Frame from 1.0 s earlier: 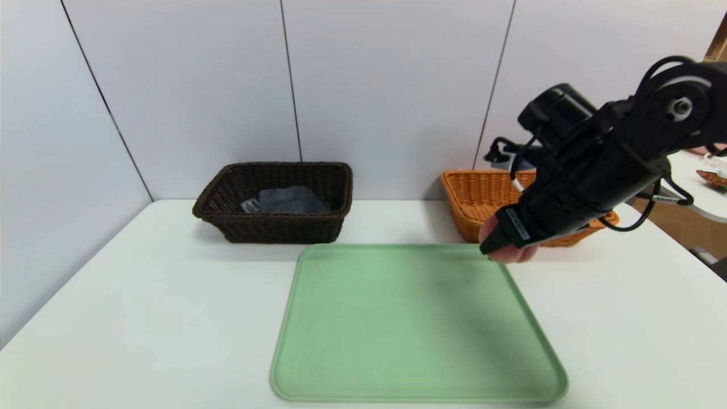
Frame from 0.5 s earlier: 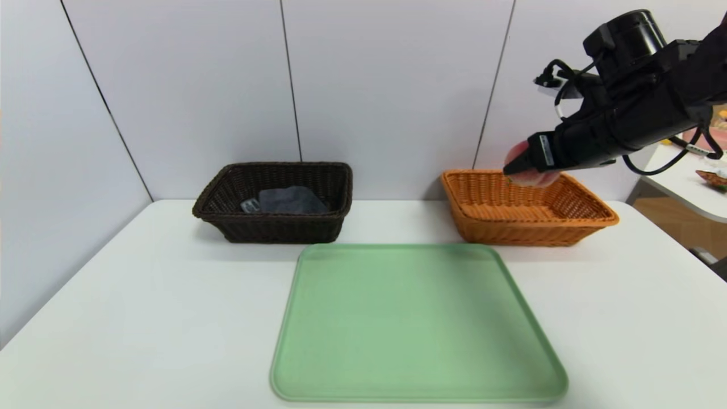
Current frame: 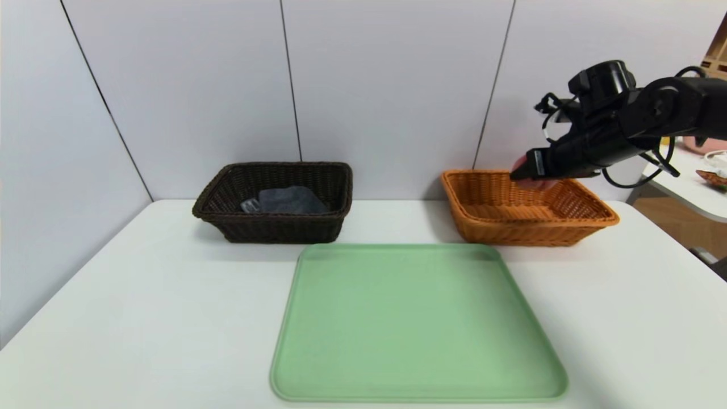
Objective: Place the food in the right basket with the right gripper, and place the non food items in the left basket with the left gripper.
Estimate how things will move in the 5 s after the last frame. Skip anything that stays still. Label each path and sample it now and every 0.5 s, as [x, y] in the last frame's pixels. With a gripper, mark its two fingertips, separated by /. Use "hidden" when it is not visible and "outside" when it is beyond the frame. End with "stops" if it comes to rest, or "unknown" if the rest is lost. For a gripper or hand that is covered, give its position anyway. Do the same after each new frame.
pink peach: [533, 172] [524, 197] [518, 204] stops
robot's right gripper: [519, 181]/[548, 179] [511, 205]/[538, 203] [507, 214]/[534, 212] [503, 212]/[537, 210] [521, 187]/[564, 183] [598, 200]/[660, 195] [720, 353]/outside outside outside outside outside

